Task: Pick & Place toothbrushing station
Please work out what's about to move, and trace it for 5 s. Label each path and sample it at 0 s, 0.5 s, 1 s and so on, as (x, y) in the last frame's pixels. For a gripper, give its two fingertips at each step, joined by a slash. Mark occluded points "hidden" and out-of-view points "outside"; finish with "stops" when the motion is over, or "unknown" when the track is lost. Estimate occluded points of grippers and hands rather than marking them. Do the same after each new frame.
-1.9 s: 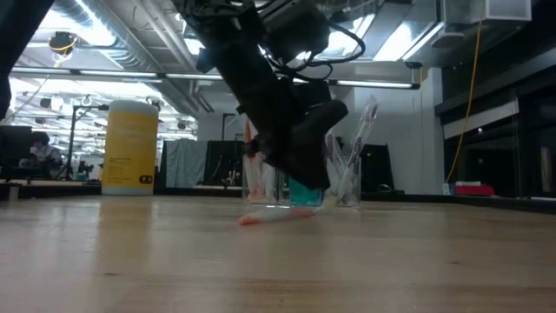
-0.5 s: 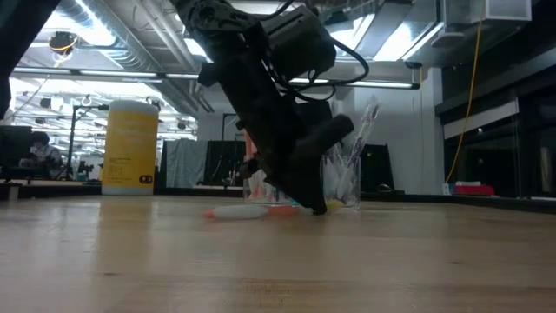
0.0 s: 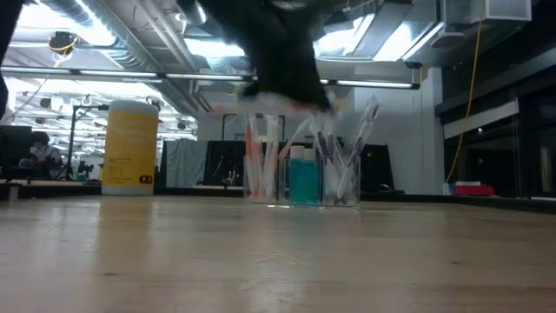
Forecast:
orange and white toothbrush: (282, 104) (278, 34) (279, 56) (273, 91) (262, 116) (258, 135) (264, 146) (270, 152) (275, 155) stops
robot's left gripper: (326, 115)/(327, 115) (289, 14)/(289, 13) (279, 49)/(280, 49) (281, 78)/(281, 78) (260, 93)/(261, 93) (265, 103)/(267, 102) (274, 96)/(277, 94) (264, 68)/(274, 61) (229, 4)/outside outside (184, 32)/(187, 20)

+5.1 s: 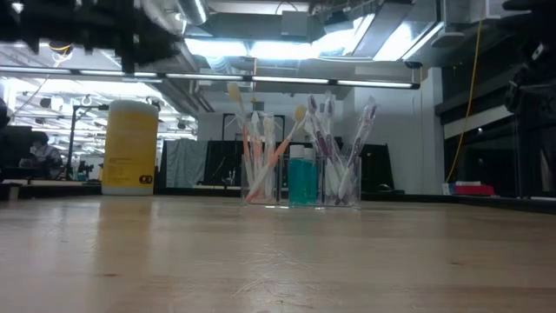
robot's left gripper: (183, 50)/(186, 39) (177, 81)/(176, 71) (172, 73)/(167, 64) (158, 71)/(152, 61) (153, 81)/(146, 71) stops
robot's right gripper: outside/(504, 3) outside/(505, 7) outside/(507, 3) outside/(511, 2) outside outside/(552, 52) outside (538, 29)/(510, 45) (483, 60)/(467, 69) (466, 83)/(452, 89) (449, 90)/(440, 97)

